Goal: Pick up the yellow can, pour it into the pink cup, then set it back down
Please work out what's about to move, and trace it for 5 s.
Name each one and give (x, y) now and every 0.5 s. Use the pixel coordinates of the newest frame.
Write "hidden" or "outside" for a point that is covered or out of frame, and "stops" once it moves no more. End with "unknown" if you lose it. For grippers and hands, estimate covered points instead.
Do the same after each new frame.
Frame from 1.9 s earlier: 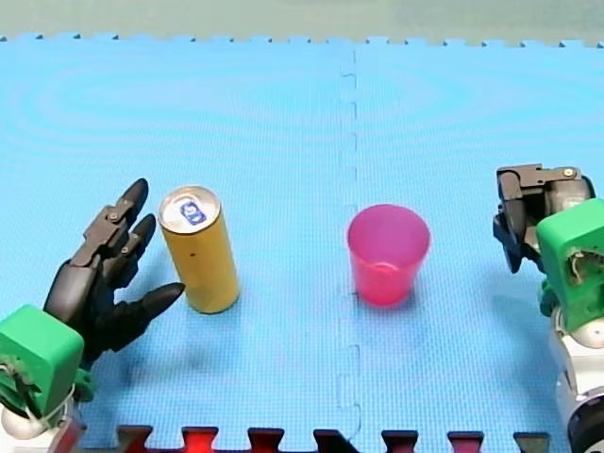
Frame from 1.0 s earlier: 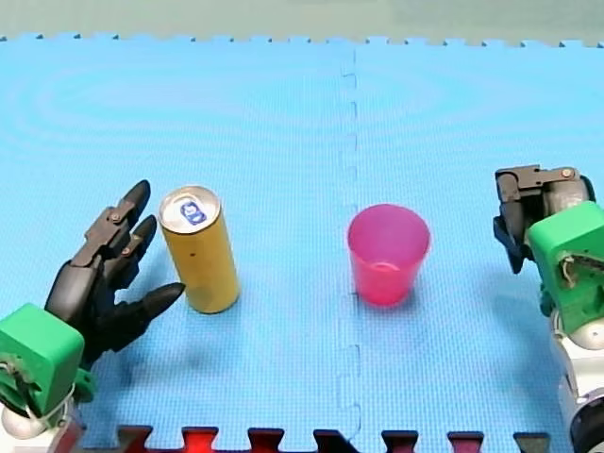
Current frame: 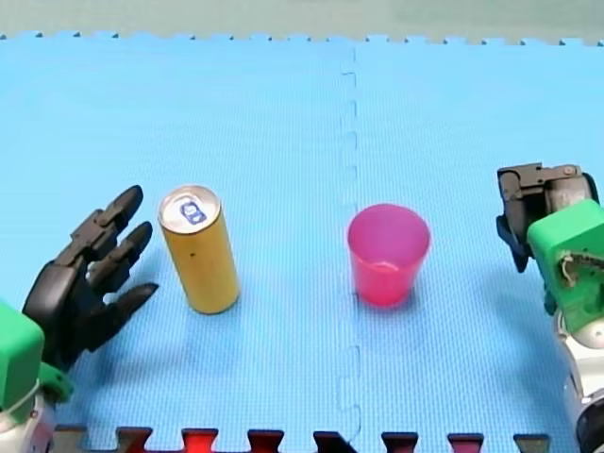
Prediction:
robot's left hand: (152, 250) (161, 246) (174, 237) (192, 239) (204, 239) (209, 241) (211, 241) (205, 238) (202, 234) (213, 239) (225, 242)
robot's right hand: (504, 244) (506, 245) (507, 245) (507, 248) (508, 251) (509, 252) (510, 253) (514, 252) (517, 254) (519, 258) (520, 262)

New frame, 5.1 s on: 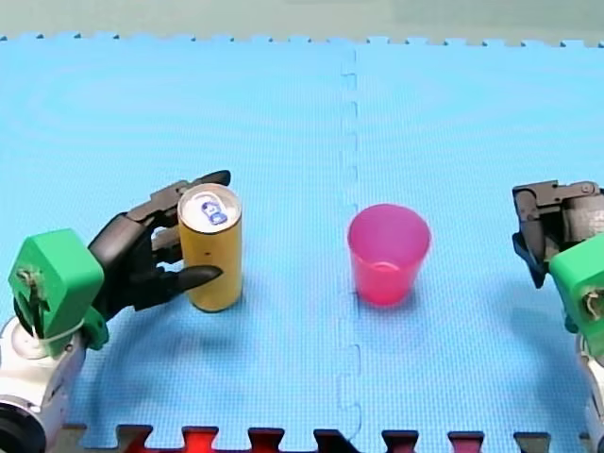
yellow can: (211, 247) (195, 231) (190, 226) (198, 210) (228, 166) (253, 156) (278, 147) (293, 141) (299, 144) (299, 141) (304, 136)
robot's left hand: (226, 238) (216, 215) (210, 216) (215, 197) (252, 160) (274, 163) (299, 151) (319, 145) (320, 146) (313, 145) (314, 152)
robot's right hand: (520, 262) (520, 264) (521, 263) (514, 263) (504, 261) (496, 261) (491, 263) (489, 265) stops

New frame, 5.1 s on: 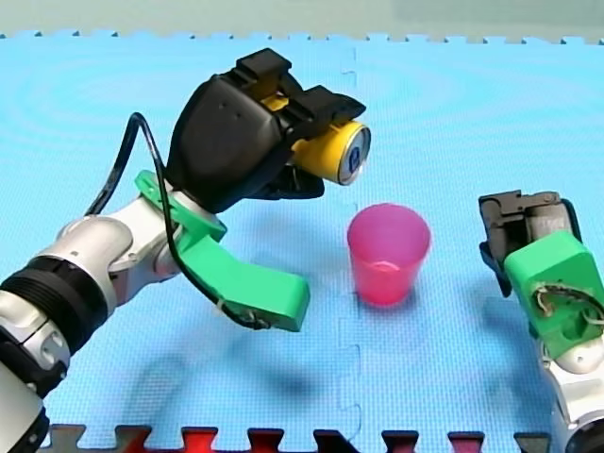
yellow can: (305, 135) (316, 139) (322, 140) (313, 133) (305, 130) (305, 129) (303, 127) (299, 124) (293, 120) (274, 115) (247, 122)
robot's left hand: (316, 151) (331, 153) (335, 156) (331, 155) (324, 154) (325, 153) (324, 152) (322, 148) (317, 142) (288, 127) (269, 124)
robot's right hand: (487, 270) (485, 269) (467, 258) (474, 263) (478, 269) (474, 267) (495, 269) (499, 261) (497, 259) (497, 253) (498, 253)

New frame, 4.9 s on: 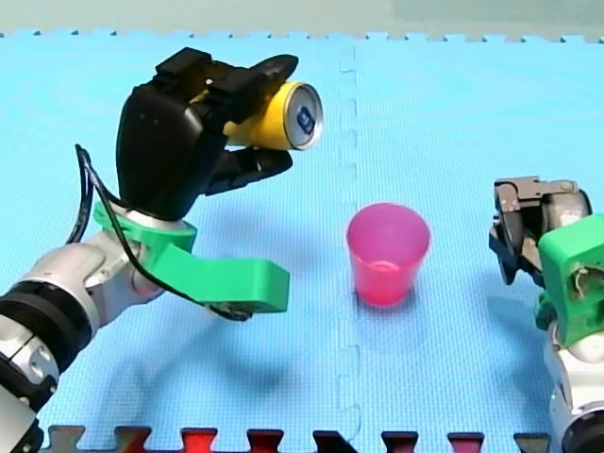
yellow can: (254, 115) (229, 142) (213, 167) (201, 189) (196, 202) (198, 216) (203, 228) (209, 240) (210, 245) (203, 249) (196, 253)
robot's left hand: (273, 125) (252, 136) (230, 166) (217, 181) (210, 188) (216, 203) (218, 212) (228, 232) (232, 241) (224, 246) (219, 249)
robot's right hand: (498, 253) (498, 254) (498, 255) (499, 254) (503, 254) (508, 254) (511, 254) (517, 257) (523, 259) stops

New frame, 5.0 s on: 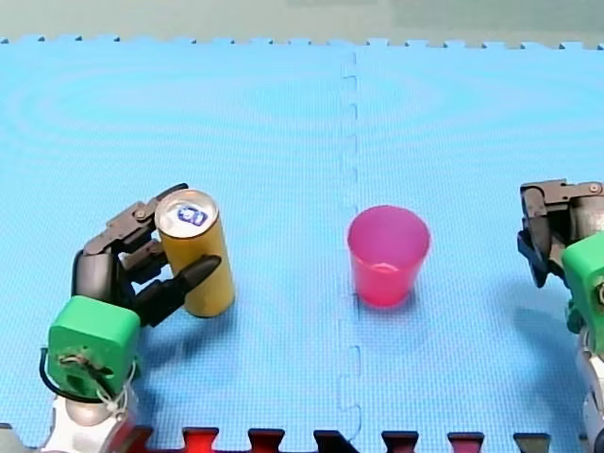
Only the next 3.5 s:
robot's left hand: (218, 249) (211, 247) (189, 240) (178, 230) (159, 230) (155, 243) (167, 256) (164, 255)

